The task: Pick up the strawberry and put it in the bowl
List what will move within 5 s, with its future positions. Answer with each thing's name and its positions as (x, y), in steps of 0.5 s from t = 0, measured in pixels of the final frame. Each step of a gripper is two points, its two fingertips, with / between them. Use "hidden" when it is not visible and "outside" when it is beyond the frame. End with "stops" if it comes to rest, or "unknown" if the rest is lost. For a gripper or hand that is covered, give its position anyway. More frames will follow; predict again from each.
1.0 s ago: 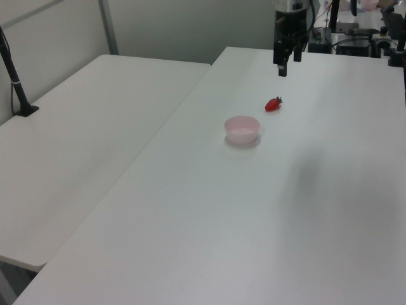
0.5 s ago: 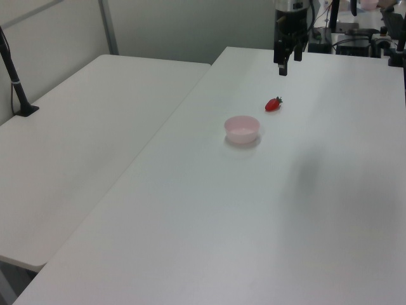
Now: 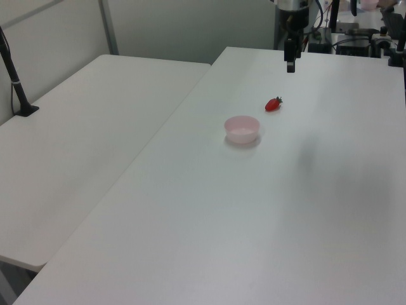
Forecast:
red strawberry: (273, 105) (273, 105) (273, 105) (272, 105) (251, 100) (245, 100) (246, 101) (246, 101) (246, 101) (246, 100) (247, 97)
gripper: (297, 59)/(291, 72) (284, 66)/(284, 80) (275, 85)/(280, 99) (275, 101)/(280, 110) (271, 102)/(273, 105) (265, 94)/(266, 105) (259, 94)/(253, 105) (253, 95)/(245, 105) (250, 97)/(242, 106) stops

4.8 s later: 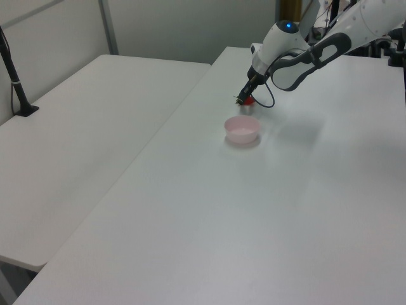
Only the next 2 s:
red strawberry: (246, 100) (247, 92) (244, 113) (242, 133) (240, 134)
gripper: (246, 98)/(241, 103) (246, 91)/(241, 97) (242, 111)/(236, 118) (246, 111)/(235, 124) (275, 76)/(264, 90)

